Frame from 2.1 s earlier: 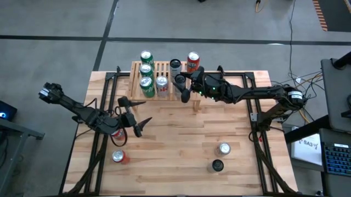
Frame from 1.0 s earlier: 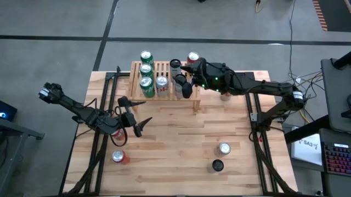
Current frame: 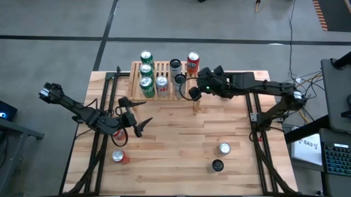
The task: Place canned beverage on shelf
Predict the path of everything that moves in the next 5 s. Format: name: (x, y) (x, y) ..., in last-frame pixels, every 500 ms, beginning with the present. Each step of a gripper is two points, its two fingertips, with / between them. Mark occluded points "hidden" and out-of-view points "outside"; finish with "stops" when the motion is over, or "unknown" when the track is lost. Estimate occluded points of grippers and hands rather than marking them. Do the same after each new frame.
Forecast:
robot's right gripper: (197, 81)/(197, 80) (186, 80)/(186, 80) (189, 81)/(189, 81) (191, 84)/(191, 84) (186, 86)/(186, 86) (182, 86)/(182, 86) (183, 85)/(183, 85) (189, 80)/(189, 80) (177, 80)/(177, 80) (173, 79)/(173, 79) (171, 78)/(171, 78)

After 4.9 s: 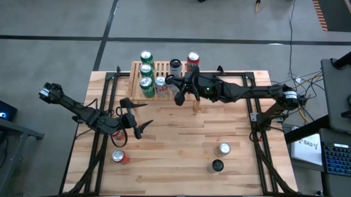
robot's left gripper: (148, 105)/(153, 119) (148, 105)/(153, 119) (148, 105)/(153, 119) (148, 105)/(153, 119) (148, 105)/(153, 119) (148, 105)/(153, 119) (148, 105)/(153, 119) (148, 104)/(154, 119) (160, 99)/(168, 113) (170, 83)/(180, 95) (174, 78)/(185, 89)
robot's right gripper: (171, 79)/(171, 79) (172, 80)/(173, 79) (174, 80)/(174, 80) (177, 81)/(177, 81) (177, 81)/(177, 81) (179, 81)/(179, 81) (179, 81)/(179, 81) (184, 77)/(184, 77) (193, 83)/(193, 83) (196, 86)/(196, 86) (196, 88)/(196, 88)

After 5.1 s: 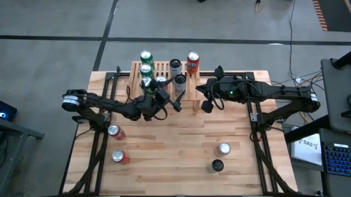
robot's left gripper: (174, 78)/(185, 89) (175, 77)/(186, 87) (173, 80)/(184, 92) (158, 88)/(166, 102) (151, 103)/(155, 117) (147, 106)/(147, 106) (141, 101)/(141, 101) stops
robot's right gripper: (196, 88)/(196, 88) (196, 88)/(196, 88) (193, 89)/(193, 89) (186, 95)/(186, 95) (182, 103)/(183, 102) (183, 100)/(183, 99) (184, 96)/(184, 96) (183, 97)/(187, 91) (182, 95)/(190, 84) (179, 94)/(187, 83) (177, 91)/(186, 81)

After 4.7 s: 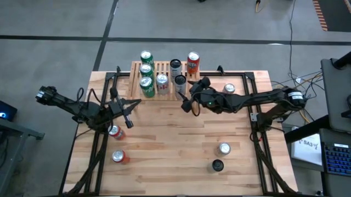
robot's right gripper: (179, 92)/(187, 82) (176, 92)/(184, 82) (176, 90)/(182, 82) (175, 88)/(180, 81) (174, 88)/(179, 81) (172, 90)/(177, 82) (172, 90)/(178, 83) (173, 90)/(178, 83) (172, 91)/(177, 84) (171, 91)/(178, 83) (172, 90)/(180, 80)

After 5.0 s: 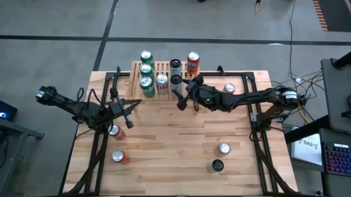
robot's left gripper: (141, 100)/(141, 100) (144, 102)/(144, 102) (153, 105)/(153, 105) (158, 90)/(158, 90) (160, 82)/(160, 82) (160, 78)/(160, 78) (162, 80)/(162, 80) (162, 80)/(162, 80) (162, 82)/(162, 82) (162, 81)/(162, 81) (163, 78)/(163, 78)
robot's right gripper: (172, 90)/(180, 80) (176, 91)/(183, 80) (187, 100)/(193, 87) (191, 105)/(195, 93) stops

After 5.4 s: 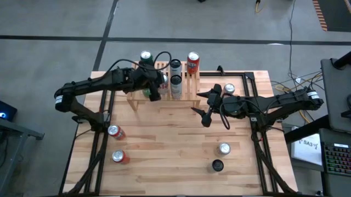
robot's left gripper: (163, 78)/(163, 78) (162, 80)/(162, 80) (162, 82)/(162, 82) (164, 80)/(164, 80) (162, 82)/(162, 82) (163, 83)/(163, 83) (164, 82)/(164, 82) (164, 85)/(164, 85) (162, 81)/(162, 81) (163, 81)/(163, 81) (163, 84)/(163, 84)

